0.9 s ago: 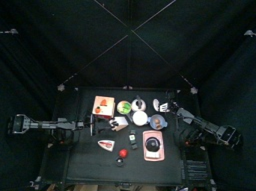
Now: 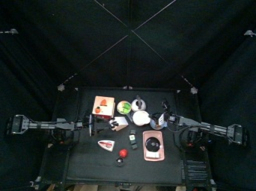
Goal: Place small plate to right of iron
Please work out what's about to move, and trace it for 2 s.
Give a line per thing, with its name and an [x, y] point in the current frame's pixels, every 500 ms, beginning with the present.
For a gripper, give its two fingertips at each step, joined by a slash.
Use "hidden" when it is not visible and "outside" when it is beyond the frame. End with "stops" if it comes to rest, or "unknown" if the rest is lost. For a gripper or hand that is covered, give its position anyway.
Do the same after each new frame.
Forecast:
small white plate: [145, 117] [135, 128] [125, 138] [122, 141] [122, 142]
robot's right gripper: [149, 117]/[150, 116] [140, 136]/[140, 134] [129, 138]/[129, 136] [125, 140]/[126, 137] [123, 140]/[126, 136]

